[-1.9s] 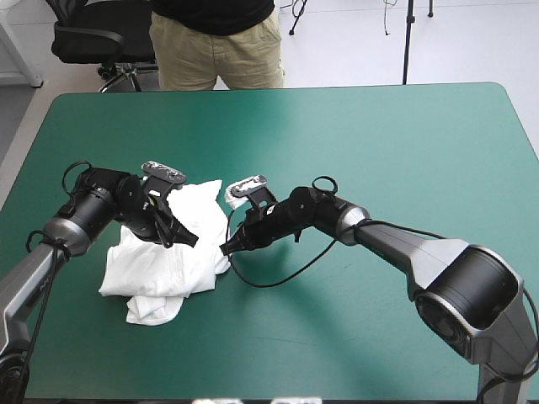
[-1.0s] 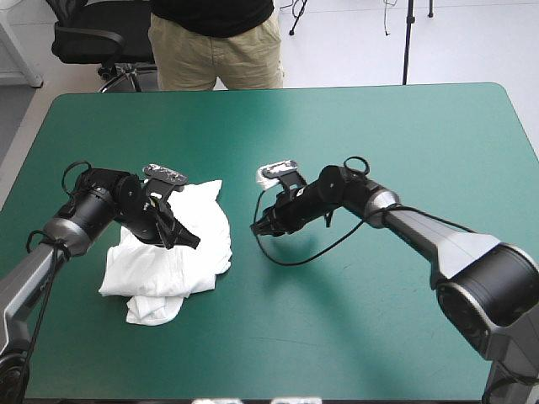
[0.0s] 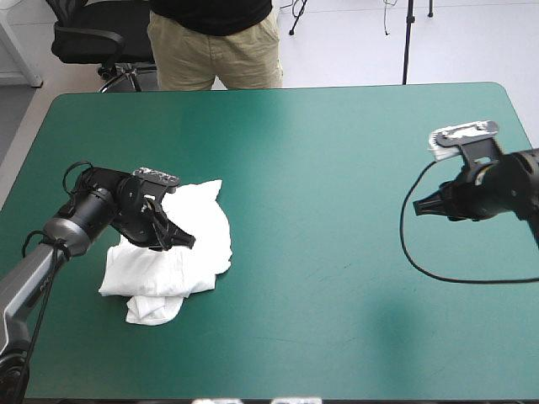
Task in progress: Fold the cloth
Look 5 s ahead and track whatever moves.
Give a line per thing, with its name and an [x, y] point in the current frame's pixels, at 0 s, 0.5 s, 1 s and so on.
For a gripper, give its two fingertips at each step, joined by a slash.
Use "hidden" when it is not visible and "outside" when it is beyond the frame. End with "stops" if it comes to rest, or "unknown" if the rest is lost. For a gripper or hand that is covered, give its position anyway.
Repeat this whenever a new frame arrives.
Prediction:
white T-shirt: [168, 248] [169, 248] [169, 248] [190, 250] [253, 263] [283, 273] stops
left gripper: [135, 241]/[164, 250] [144, 243]/[164, 249] [154, 245]/[164, 249] [179, 249]/[185, 252] [232, 263]/[240, 271] [251, 272]/[272, 289] [233, 286]/[254, 303] [215, 300]/[236, 317] [203, 313]/[223, 327] [212, 319]/[220, 325] [215, 322]/[219, 325]
right gripper: [452, 220]/[478, 216] [468, 225]/[496, 221] [483, 230]/[514, 226] [491, 231]/[522, 228] [491, 231]/[522, 227] [491, 231]/[522, 227] [490, 231]/[521, 227] [490, 231]/[521, 227] [488, 231]/[519, 228] [484, 232]/[515, 229] [448, 232]/[478, 227]

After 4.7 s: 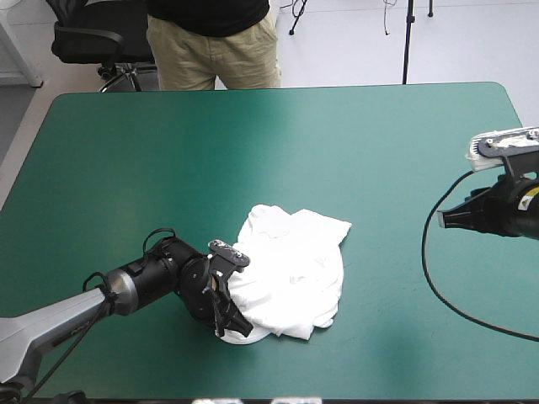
white T-shirt: [285, 274] [285, 274] [285, 274] [285, 274] [283, 273] [282, 255] [289, 202] [275, 140] [278, 174] [286, 205] [293, 234]
left gripper: [215, 322]/[219, 325] [215, 322]/[219, 325] [215, 322]/[219, 325] [215, 322]/[219, 325] [211, 316]/[215, 320] [188, 262]/[192, 265] [135, 115]/[141, 117] [70, 10]/[78, 10] [13, 21]/[22, 24] [88, 84]/[95, 87] [180, 153]/[185, 155]
right gripper: [483, 232]/[514, 229] [430, 232]/[458, 226] [377, 232]/[403, 224] [339, 232]/[358, 224] [343, 231]/[348, 229] [359, 202]/[364, 200] [401, 110]/[407, 108] [483, 10]/[491, 10] [528, 11]/[534, 7] [469, 77]/[474, 74] [396, 149]/[401, 148]

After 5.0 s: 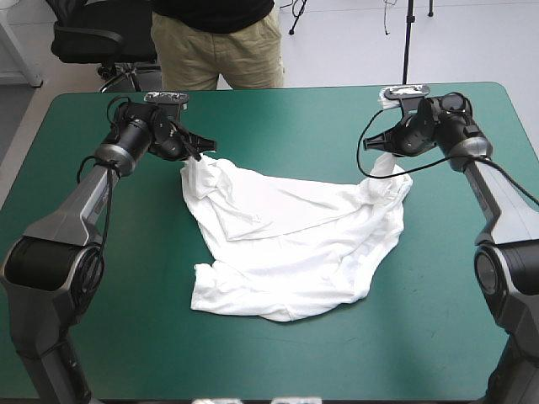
white T-shirt: [294, 237] [294, 237] [294, 237] [294, 237] [294, 237] [294, 237] [294, 237] [294, 237] [294, 237] [294, 237] [299, 214]
left gripper: [187, 158]/[192, 160] [167, 163]/[180, 166] [147, 169]/[169, 173] [143, 194]/[171, 200] [171, 265]/[199, 272] [179, 291]/[207, 300] [185, 294]/[208, 304] [191, 296]/[205, 302] [196, 297]/[202, 301] [197, 297]/[202, 300] [190, 212]/[195, 215]
right gripper: [391, 155]/[396, 153] [402, 159]/[415, 157] [413, 163]/[434, 161] [424, 179]/[452, 176] [432, 209]/[460, 206] [432, 209]/[461, 207] [423, 207]/[451, 205] [405, 205]/[432, 203] [386, 202]/[412, 201] [387, 203]/[394, 202] [396, 182]/[401, 181]

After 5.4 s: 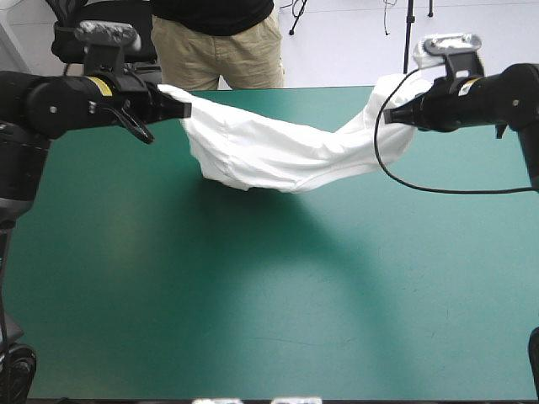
white T-shirt: [290, 143] [265, 89] [216, 107] [288, 200] [297, 228] stops
left gripper: [157, 92]/[163, 94] [89, 1]/[97, 1] outside [133, 88]/[139, 92] [190, 144]/[195, 146] [194, 160]/[205, 165] [182, 178]/[205, 188] [184, 230]/[208, 241] [185, 282]/[210, 294] [197, 300]/[211, 308] [207, 304]/[211, 307]
right gripper: [408, 112]/[414, 110] [448, 8]/[455, 6] outside [414, 65]/[421, 62] [382, 125]/[387, 123] [374, 145]/[386, 143] [380, 154]/[405, 151] [398, 153]/[424, 150] [416, 153]/[443, 149] [411, 191]/[436, 185] [400, 241]/[423, 232]

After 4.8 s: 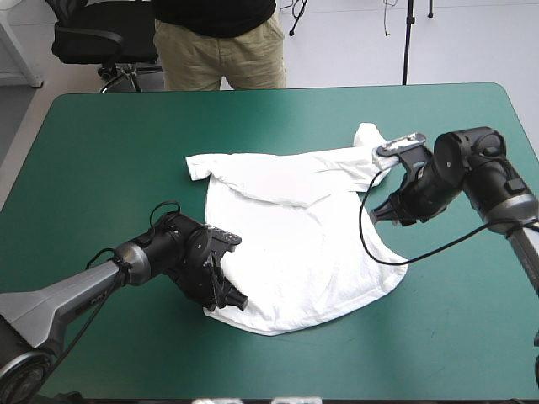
white T-shirt: [296, 231] [296, 231] [296, 231] [298, 217] [294, 162] [286, 150] [277, 146] [267, 131] [258, 63] [265, 106] [269, 171]
left gripper: [207, 304]/[211, 307] [207, 304]/[211, 307] [207, 304]/[211, 307] [211, 262]/[215, 265] [178, 130]/[183, 133] [153, 76]/[159, 78] [130, 36]/[136, 37] [109, 0]/[116, 0] [137, 0]/[143, 0] [149, 79]/[155, 80] [167, 216]/[172, 219]
right gripper: [403, 225]/[426, 216] [394, 270]/[418, 261] [391, 267]/[399, 263] [390, 247]/[395, 244] [405, 129]/[411, 127] [408, 77]/[414, 75] [409, 36]/[415, 35] [409, 0]/[416, 0] [367, 0]/[373, 0] [353, 79]/[358, 77] [359, 203]/[364, 200]

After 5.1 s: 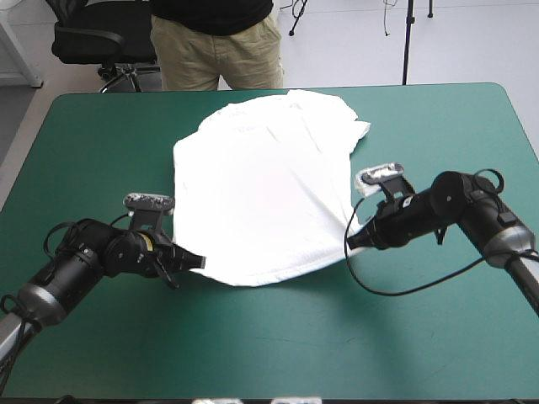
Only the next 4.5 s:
white T-shirt: [269, 189] [277, 228] [279, 242] stops
left gripper: [173, 260]/[177, 263] [173, 342]/[178, 346] [170, 363]/[175, 366] [158, 303]/[173, 307] [145, 243]/[172, 247] [148, 222]/[178, 226] [159, 221]/[188, 226] [185, 223]/[190, 225] stops
right gripper: [364, 242]/[368, 238] [384, 324]/[388, 320] [393, 345]/[397, 341] [400, 312]/[414, 307] [408, 279]/[430, 273] [407, 264]/[433, 258] [403, 259]/[429, 253] [396, 248]/[422, 242] [372, 189]/[397, 183] [362, 206]/[386, 199]

